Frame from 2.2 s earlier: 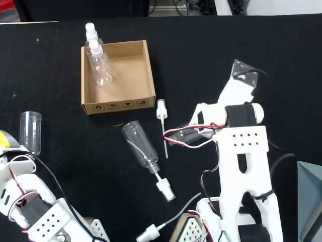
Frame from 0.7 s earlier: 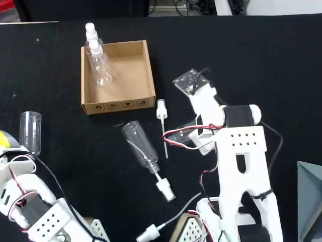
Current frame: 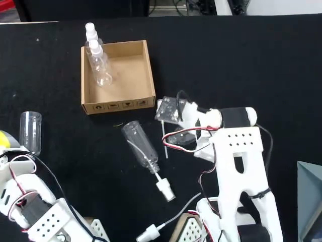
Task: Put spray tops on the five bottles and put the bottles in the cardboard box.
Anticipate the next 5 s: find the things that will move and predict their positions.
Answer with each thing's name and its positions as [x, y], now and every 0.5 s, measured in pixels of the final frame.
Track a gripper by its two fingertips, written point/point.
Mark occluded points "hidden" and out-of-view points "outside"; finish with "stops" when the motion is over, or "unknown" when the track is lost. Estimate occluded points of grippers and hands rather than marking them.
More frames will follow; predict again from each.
clear plastic bottle: [190, 134] [191, 136] [191, 137] [190, 137] [192, 136] [194, 134] hidden hidden hidden [193, 121] [194, 122]
right gripper: [196, 125]/[199, 142] [195, 127]/[197, 144] [194, 128]/[194, 145] [192, 128]/[193, 145] [190, 126]/[196, 141] [189, 124]/[199, 137] [187, 121]/[201, 131] [185, 117]/[200, 125] [185, 117]/[200, 125] [186, 116]/[201, 123] [187, 116]/[203, 122]

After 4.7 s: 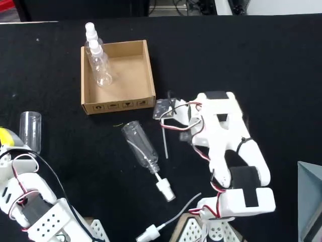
clear plastic bottle: [193, 121] [194, 122] hidden hidden hidden hidden hidden [210, 128] [220, 128] [231, 127] [233, 127]
left gripper: [0, 131]/[0, 127] [0, 131]/[0, 127] [0, 131]/[0, 127] [0, 131]/[0, 127] [0, 131]/[0, 127] [0, 131]/[0, 127] [0, 131]/[0, 127] [7, 129]/[10, 125] [24, 127]/[36, 121] [41, 124]/[62, 117] [72, 128]/[92, 126]
right gripper: [187, 115]/[202, 122] [187, 116]/[203, 123] [190, 114]/[206, 119] [192, 111]/[208, 115] [195, 109]/[211, 111] [195, 112]/[212, 112] [196, 114]/[213, 114] [201, 116]/[218, 115] [214, 115]/[230, 117] [226, 114]/[243, 119] [228, 114]/[245, 119]

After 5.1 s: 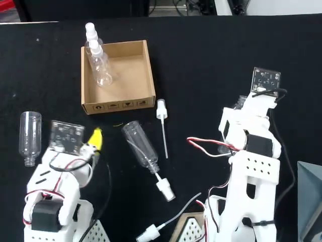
clear plastic bottle: [233, 127] [233, 127] [237, 128] [242, 128] [248, 127] [255, 116] [255, 112] [256, 115] [255, 116] stops
clear plastic bottle: [141, 146] [141, 146] [141, 146] [141, 146] [141, 146] [141, 146] [141, 146] [141, 146] [141, 146] [137, 148] [129, 165]
left gripper: [80, 130]/[99, 128] [117, 147]/[128, 153] [130, 160]/[139, 173] [142, 170]/[146, 186] [152, 178]/[151, 197] [154, 179]/[153, 198] [156, 183]/[155, 203] [163, 181]/[162, 200] [167, 180]/[165, 196] [164, 180]/[163, 189] [159, 176]/[158, 184]
right gripper: [228, 114]/[245, 119] [228, 114]/[245, 119] [232, 114]/[249, 120] [237, 115]/[254, 121] [243, 114]/[260, 120] [250, 103]/[267, 109] [249, 101]/[266, 106] [251, 104]/[267, 108] [249, 105]/[265, 110] stops

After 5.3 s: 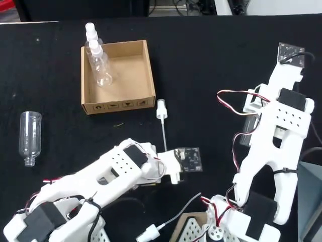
clear plastic bottle: [254, 117] [253, 118] [252, 119] [252, 119] [252, 120] [251, 122] [250, 124] [250, 126] [250, 127] [247, 128] [241, 130]
clear plastic bottle: [124, 175] [118, 177] [115, 181] [115, 179] [116, 177] [116, 177] [112, 180] [113, 179] stops
white spray top with tube: hidden hidden [151, 169] [149, 168] [147, 168] [148, 167] [147, 162] [149, 151] [152, 140] [152, 128] [150, 115]
left gripper: [155, 173]/[156, 180] [160, 171]/[161, 179] [167, 164]/[169, 172] [168, 163]/[171, 171] [168, 163]/[171, 171] [170, 161]/[173, 169] [170, 156]/[173, 164] [171, 141]/[176, 149] [172, 126]/[179, 133] [169, 112]/[177, 118] [159, 98]/[168, 103]
right gripper: [248, 106]/[264, 111] [247, 107]/[264, 112] [247, 108]/[263, 113] [247, 108]/[263, 113] [246, 109]/[262, 113] [245, 111]/[261, 115] [244, 113]/[261, 118] [244, 114]/[260, 119] [244, 115]/[260, 119] [242, 115]/[258, 119] [235, 114]/[253, 118]

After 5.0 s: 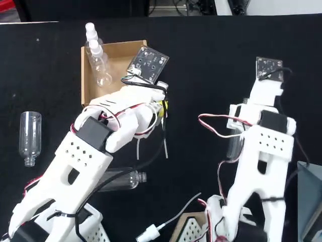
clear plastic bottle: [241, 130] [241, 130] [233, 128] [224, 129] [213, 131] [208, 131] [203, 131] [195, 133] [185, 137] [180, 139] [178, 142]
white spray top with tube: [150, 115] [142, 108] [132, 104] [122, 102] [114, 100] [112, 100] [110, 100] [105, 95] [99, 90] [105, 90] [117, 94]
left gripper: [159, 98]/[168, 103] [149, 92]/[157, 96] [132, 85]/[143, 89] [118, 84]/[130, 86] [106, 83]/[118, 82] [102, 82]/[115, 81] [99, 82]/[111, 79] [93, 78]/[103, 74] [86, 73]/[94, 69] [92, 73]/[100, 69] [106, 77]/[116, 73]
right gripper: [235, 114]/[253, 118] [235, 112]/[253, 116] [226, 110]/[245, 113] [216, 112]/[236, 113] [202, 114]/[223, 113] [195, 115]/[217, 112] [188, 116]/[211, 112] [179, 121]/[201, 114] [168, 127]/[190, 116] [162, 131]/[184, 118] [159, 133]/[181, 119]

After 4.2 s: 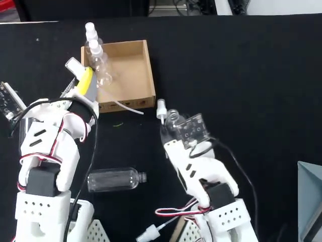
clear plastic bottle: [182, 138] [179, 140] [177, 143] [177, 144] stops
white spray top with tube: [97, 87] [110, 91] [122, 95] [121, 94] [120, 93] [119, 92] [117, 91] [124, 96] [133, 101] [146, 111] [147, 112]
left gripper: [84, 71]/[91, 67] [98, 75]/[106, 71] [112, 79]/[122, 75] [110, 78]/[120, 74] [109, 77]/[118, 74] [107, 77]/[117, 73] [104, 76]/[114, 72] [112, 81]/[121, 77] [123, 86]/[132, 83] [138, 95]/[148, 92] [139, 95]/[149, 92]
right gripper: [164, 129]/[185, 117] [161, 132]/[183, 118] [158, 134]/[180, 119] [158, 135]/[179, 120] [158, 137]/[178, 121] stops

